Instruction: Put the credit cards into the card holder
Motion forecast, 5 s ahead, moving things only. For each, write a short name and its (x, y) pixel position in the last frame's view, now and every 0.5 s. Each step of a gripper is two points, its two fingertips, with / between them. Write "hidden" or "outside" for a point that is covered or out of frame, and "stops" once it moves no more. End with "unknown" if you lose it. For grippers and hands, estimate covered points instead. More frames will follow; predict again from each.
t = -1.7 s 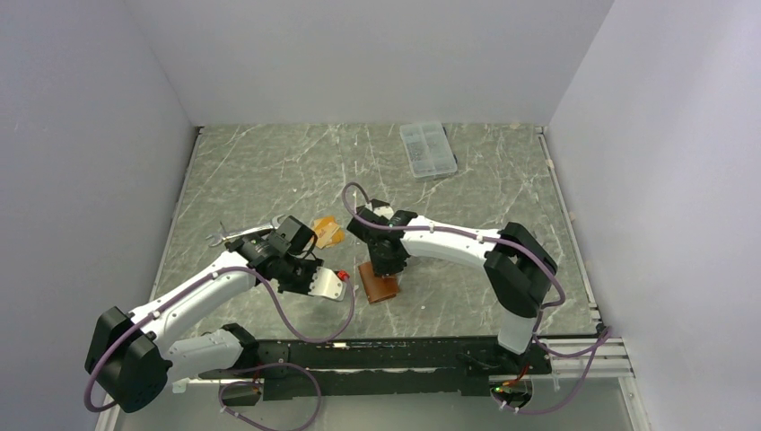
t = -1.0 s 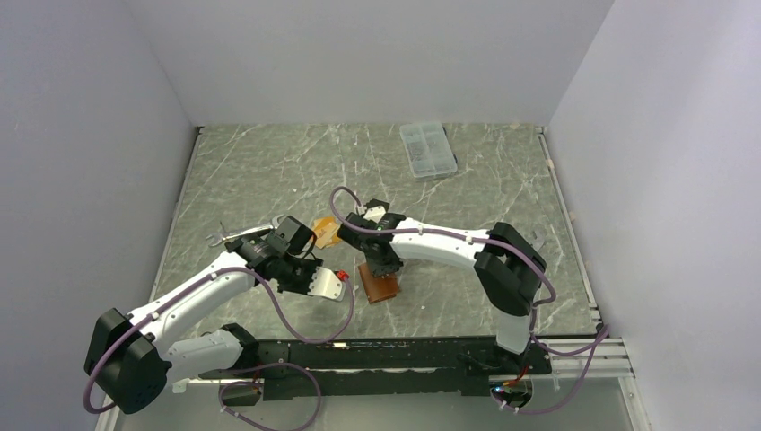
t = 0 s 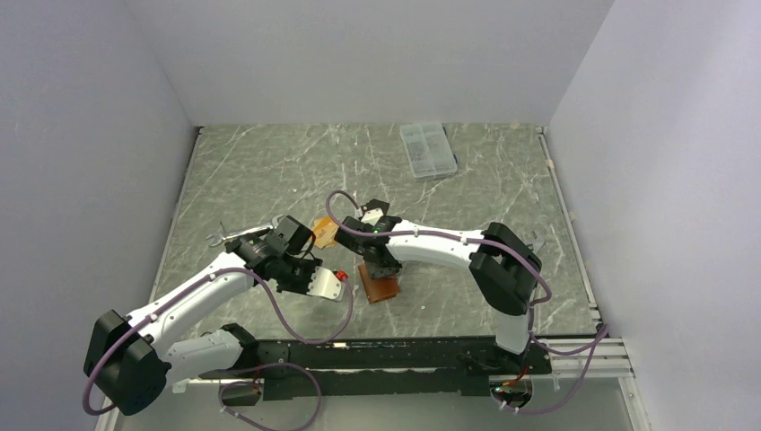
robot's left gripper: (307, 283)/(306, 285) (307, 283)/(306, 285) (306, 284)/(305, 286) (326, 290)/(325, 293) (351, 294)/(349, 296) (357, 285)/(356, 287) (365, 286)/(364, 287) (366, 288)/(364, 290) (365, 290)/(362, 293) stops

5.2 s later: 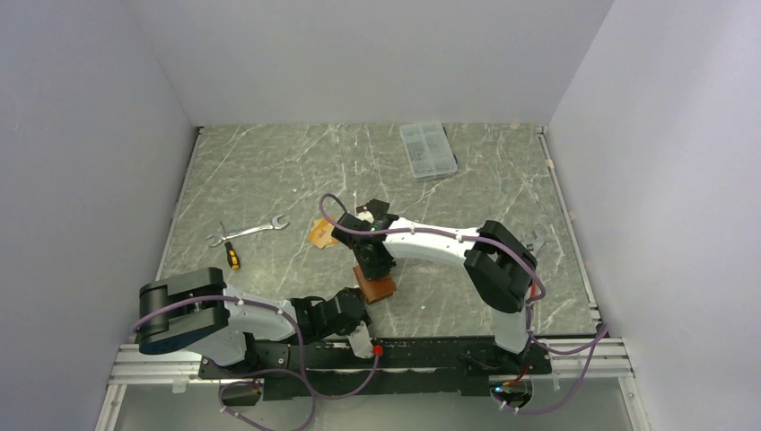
robot's left gripper: (360, 291)/(360, 291) (359, 291)/(359, 291) (358, 291)/(358, 291) (357, 290)/(357, 290) (357, 290)/(357, 290) (357, 290)/(357, 290) (356, 290)/(356, 290) (355, 288)/(355, 288) (351, 284)/(351, 284) (344, 258)/(344, 259) (310, 240)/(310, 243)

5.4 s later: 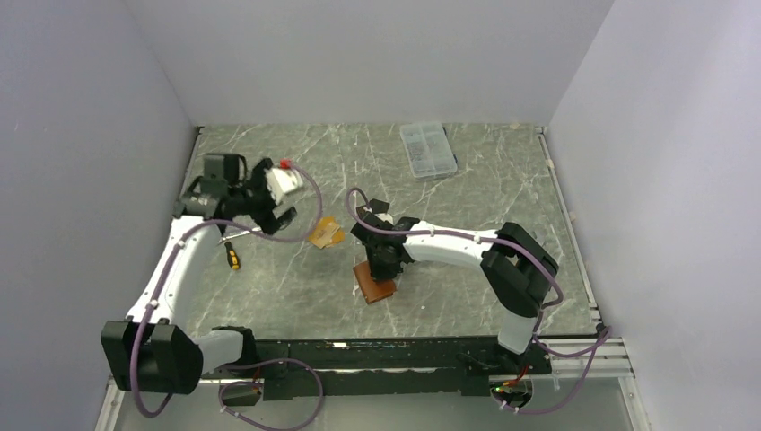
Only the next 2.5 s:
robot's left gripper: (276, 188)/(291, 220) (245, 176)/(271, 192) (223, 202)/(245, 198) (248, 201)/(275, 209) (254, 210)/(283, 220) (249, 206)/(281, 216)
robot's right gripper: (376, 280)/(379, 280) (340, 231)/(364, 228) (456, 174)/(486, 190) (515, 188)/(544, 210) (513, 214)/(544, 231) (494, 213)/(526, 223)

